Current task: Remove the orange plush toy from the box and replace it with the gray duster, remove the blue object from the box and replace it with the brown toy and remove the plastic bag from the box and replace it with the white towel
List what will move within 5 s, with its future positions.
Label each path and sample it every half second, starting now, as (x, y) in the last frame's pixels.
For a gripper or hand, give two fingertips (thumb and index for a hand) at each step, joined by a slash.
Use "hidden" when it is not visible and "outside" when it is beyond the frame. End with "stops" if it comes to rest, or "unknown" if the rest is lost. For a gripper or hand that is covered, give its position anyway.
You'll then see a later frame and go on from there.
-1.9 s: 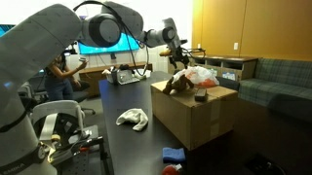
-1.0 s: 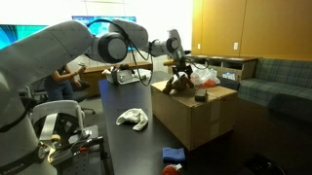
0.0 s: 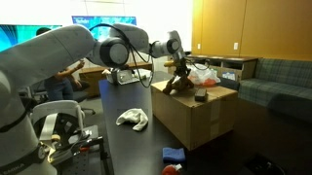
white and orange plastic bag: (200, 76) (195, 71) (186, 70) (175, 71) (168, 75) (166, 79) (160, 83) (146, 88) (139, 95) (146, 104) (155, 116)
hand on the left: (80, 62)/(83, 62) outside outside (47, 64)/(50, 65) (41, 64)/(44, 65) outside outside (16, 23)/(19, 23) (23, 38)/(28, 38) (37, 57)/(41, 58) (37, 57)/(42, 58)
hand on the right: (80, 84)/(80, 88) (80, 84)/(80, 88) (75, 86)/(75, 90) (68, 87)/(68, 91) (65, 89)/(64, 92) (64, 89)/(63, 93) (63, 90)/(63, 94) (62, 90)/(61, 94) (62, 89)/(62, 93) (63, 89)/(63, 94) (64, 89)/(64, 93)
gripper: (187, 82)/(185, 82) (185, 76)/(185, 76) (181, 66)/(181, 66) (172, 67)/(172, 67) (166, 79)/(166, 79) (163, 86)/(163, 86) (158, 88)/(158, 88) (140, 91)/(140, 91) (116, 103)/(116, 103) (132, 107)/(131, 107) (141, 121)/(141, 120)

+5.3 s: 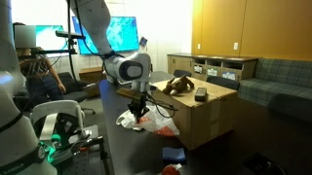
white and orange plastic bag: (153, 121) (141, 123) (142, 124) (141, 133) stops
hand on the left: (30, 55)/(34, 56) (34, 57)/(38, 58) outside (37, 48)/(42, 48) (44, 50)/(48, 51) (51, 56)/(55, 56) (48, 57)/(52, 57) (43, 56)/(46, 57) (40, 60)/(43, 60) (42, 64)/(46, 65) (45, 67)/(48, 68)
hand on the right: (64, 89)/(64, 93) (64, 89)/(63, 93) (62, 89)/(62, 94) (65, 88)/(65, 92) (67, 85)/(67, 89) (64, 84)/(64, 88) (61, 84)/(61, 88) (61, 82)/(61, 86) (61, 81)/(61, 84) stops
gripper: (137, 123)/(137, 123) (129, 124)/(129, 124) (133, 123)/(127, 121) (137, 115)/(124, 112) (132, 104)/(119, 103) (134, 91)/(122, 93) (135, 95)/(124, 97) (129, 98)/(118, 100) (122, 103)/(111, 106) (123, 104)/(114, 108) (129, 105)/(121, 109)

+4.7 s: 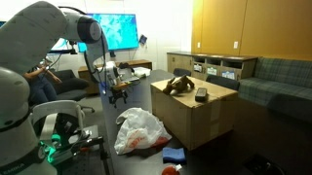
white towel: (133, 119) (133, 119) (133, 119) (133, 119) (133, 119) (134, 118) (136, 115) (134, 105) (138, 89) (146, 74) (155, 69)
hand on the left: (43, 66)/(46, 67) (46, 68)/(49, 68) outside outside outside outside (42, 70)/(45, 70) (47, 52)/(51, 53) (60, 45)/(64, 46) (70, 47)/(74, 48) (76, 52)/(80, 53)
hand on the right: (60, 80)/(61, 83) (61, 79)/(62, 83) (62, 79)/(63, 83) (62, 79)/(63, 83) (62, 80)/(63, 83) (62, 80)/(63, 83) (63, 81)/(64, 85) (65, 82)/(65, 86) (69, 83)/(69, 87) stops
gripper: (125, 104)/(116, 108) (132, 106)/(124, 110) (134, 110)/(126, 114) (136, 113)/(127, 117) (138, 116)/(130, 120) (139, 117)/(135, 119) (136, 114)/(136, 114) (133, 102)/(133, 102) (136, 83)/(136, 83) (147, 66)/(147, 66) (158, 60)/(158, 60)

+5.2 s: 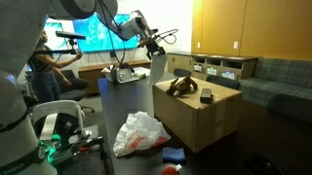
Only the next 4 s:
white towel: (157, 69) (164, 73) (170, 73) (174, 75) (172, 80) stops
hand on the left: (78, 54)/(82, 54) (82, 58)/(85, 58) (82, 59)/(85, 60) (81, 58)/(84, 59) (78, 53)/(81, 54) outside outside outside outside
gripper: (160, 61)/(160, 61) (169, 66)/(169, 66) (179, 66)/(179, 66) (181, 69)/(179, 69) (183, 67)/(176, 69) (184, 57)/(174, 62) (178, 58)/(167, 63) (168, 63)/(157, 67) (155, 76)/(146, 77)

